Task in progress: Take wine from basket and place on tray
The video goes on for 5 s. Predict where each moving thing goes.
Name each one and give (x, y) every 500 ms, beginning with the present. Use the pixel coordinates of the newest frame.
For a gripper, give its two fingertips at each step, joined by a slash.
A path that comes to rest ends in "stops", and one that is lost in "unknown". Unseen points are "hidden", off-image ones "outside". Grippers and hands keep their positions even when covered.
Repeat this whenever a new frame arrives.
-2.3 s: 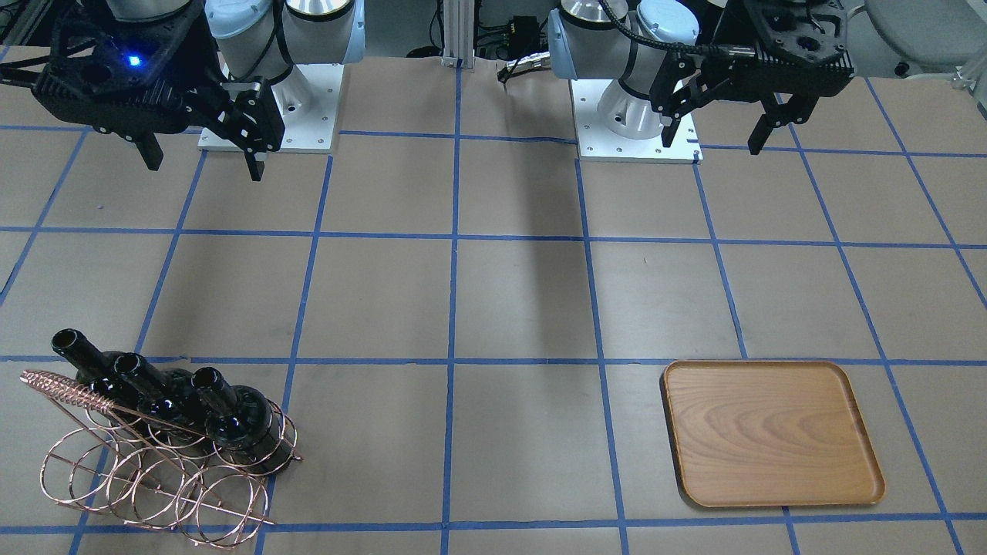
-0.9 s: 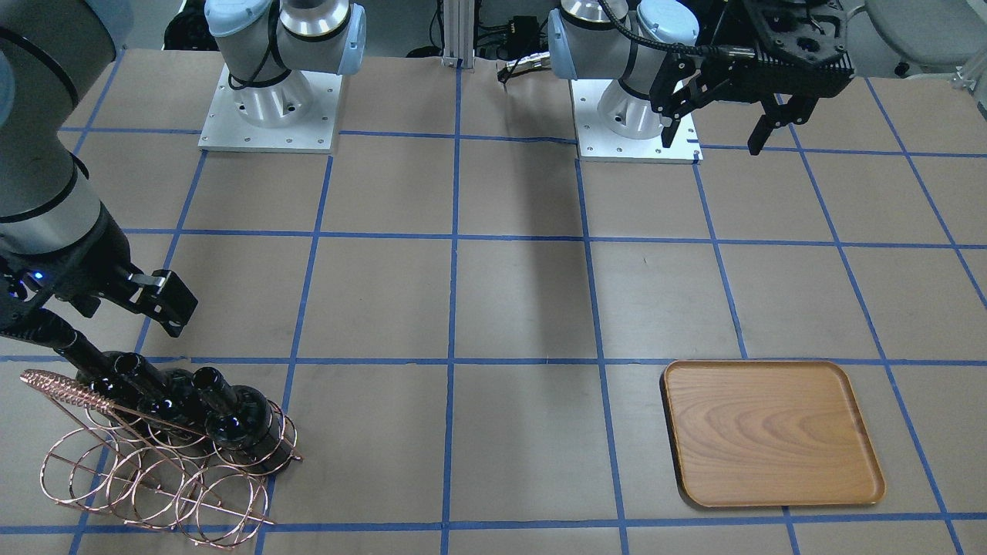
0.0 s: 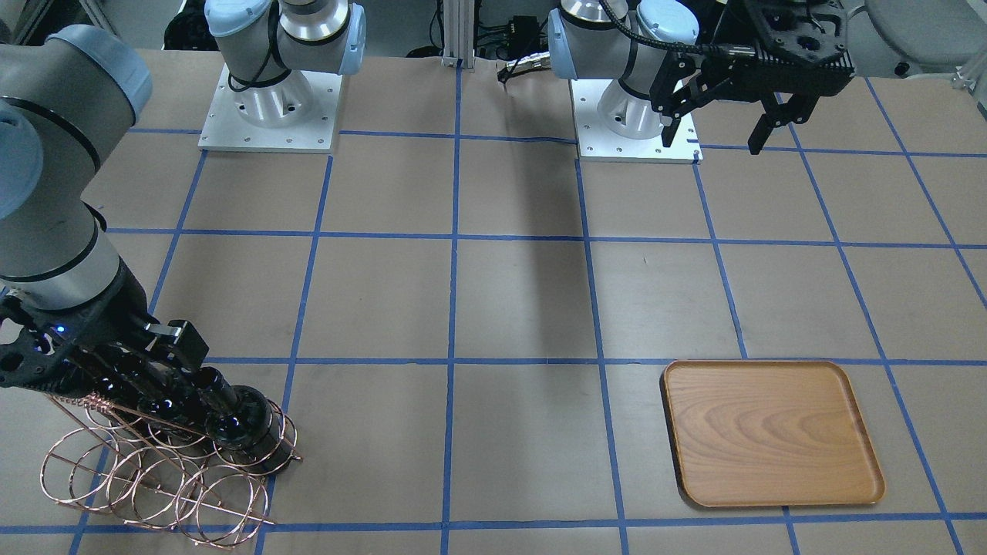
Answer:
dark wine bottle: (176, 407) (176, 407) (176, 407) (173, 397) (157, 328) (141, 258) (265, 252) (412, 257) (476, 261) stops
robot's left gripper: (747, 151)/(668, 144) (747, 151)/(667, 144) (747, 151)/(667, 144) (748, 151)/(668, 144) (747, 151)/(668, 145) (748, 152)/(669, 146) (752, 151)/(673, 147) (763, 152)/(684, 148) (787, 151)/(708, 150) (796, 150)/(718, 151) (784, 153)/(708, 154)
robot's right gripper: (190, 372)/(120, 358) (183, 378)/(121, 365) (173, 379)/(132, 370) (165, 379)/(138, 373) (122, 356)/(93, 349) (103, 200)/(69, 193) (267, 167)/(238, 160) (456, 200)/(432, 195) (490, 224)/(468, 219) (511, 231)/(465, 223) (483, 224)/(410, 216)

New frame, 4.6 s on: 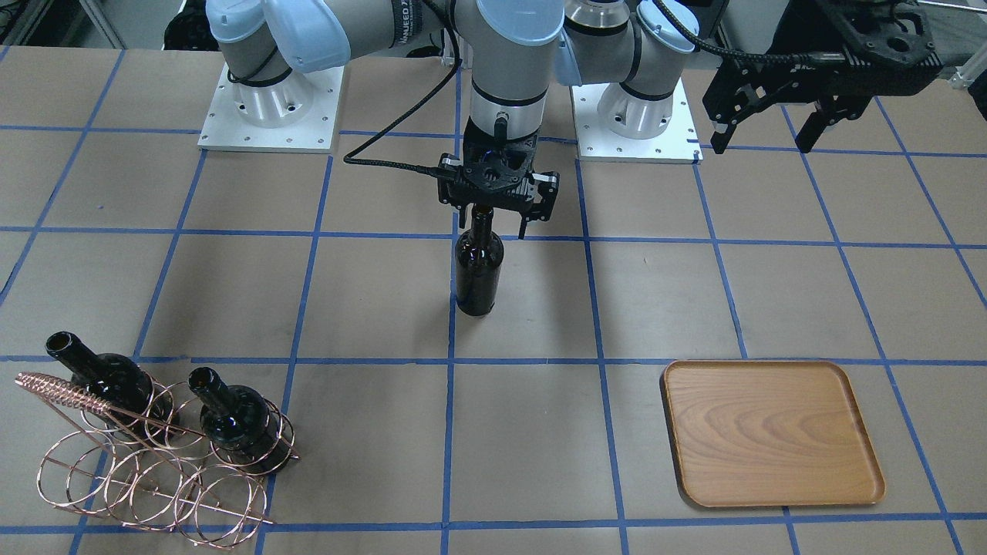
dark wine bottle: (478, 265) (478, 265) (478, 265) (478, 265) (478, 265) (478, 265) (483, 268) (502, 278) (611, 317) (712, 358) (805, 398)
robot's left gripper: (796, 150)/(718, 151) (781, 154)/(705, 155) (686, 166)/(611, 167) (566, 193)/(494, 191) (517, 214)/(453, 210) (513, 217)/(459, 214) (494, 220)/(469, 219) (513, 226)/(489, 224) (632, 263)/(606, 262) (784, 317)/(757, 316) (858, 353)/(831, 352)
robot's right gripper: (516, 231)/(463, 222) (464, 223)/(389, 215) (314, 198)/(228, 193) (282, 186)/(198, 180) (289, 188)/(209, 182) stops

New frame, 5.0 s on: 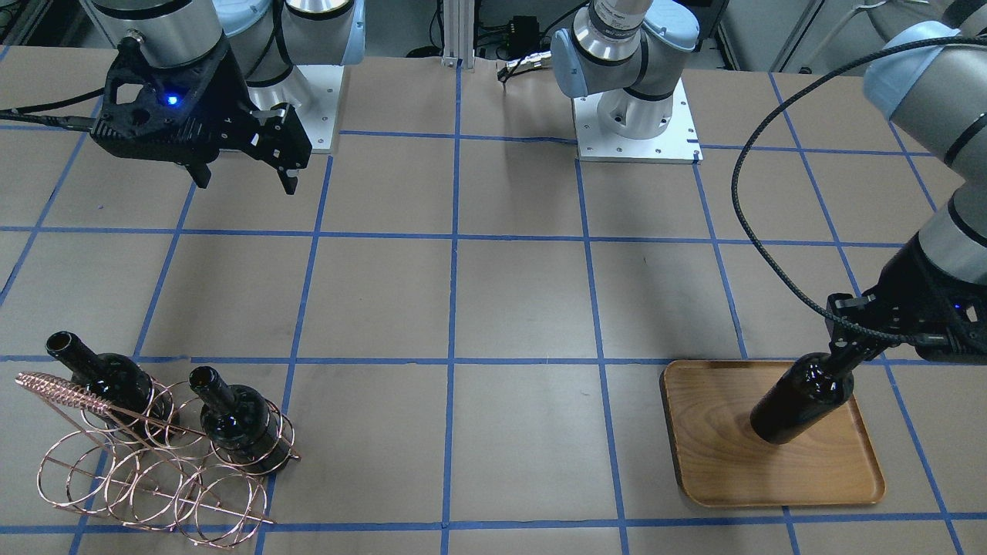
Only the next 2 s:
robot's left gripper: (858, 353)/(831, 352) (866, 359)/(834, 357) (896, 343)/(824, 338) (856, 272)/(777, 273) (717, 218)/(638, 223)

